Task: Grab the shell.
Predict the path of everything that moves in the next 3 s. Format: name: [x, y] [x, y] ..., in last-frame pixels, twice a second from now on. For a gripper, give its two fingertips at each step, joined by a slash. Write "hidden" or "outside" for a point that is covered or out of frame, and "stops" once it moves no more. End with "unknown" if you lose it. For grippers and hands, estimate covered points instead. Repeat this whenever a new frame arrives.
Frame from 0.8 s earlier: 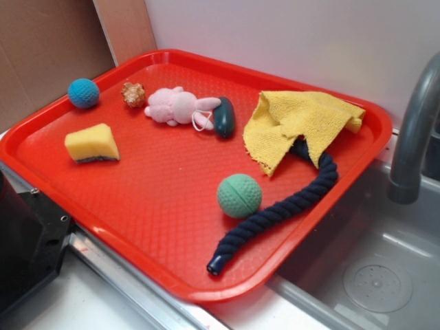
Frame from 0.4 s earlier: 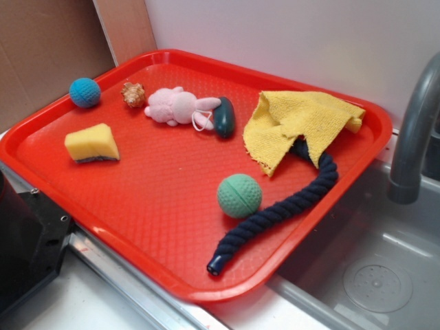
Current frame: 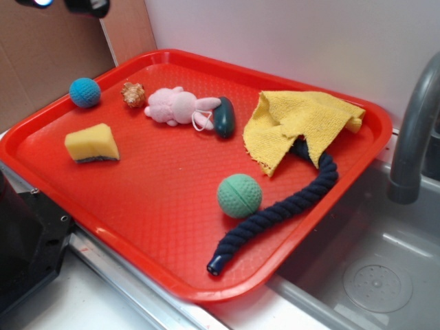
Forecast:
robot's right gripper: [58, 19]/[103, 26] [87, 65]/[132, 55] [114, 97]/[156, 89] [130, 112]/[169, 107] [115, 96]/[148, 95] [80, 20]/[115, 20] outside

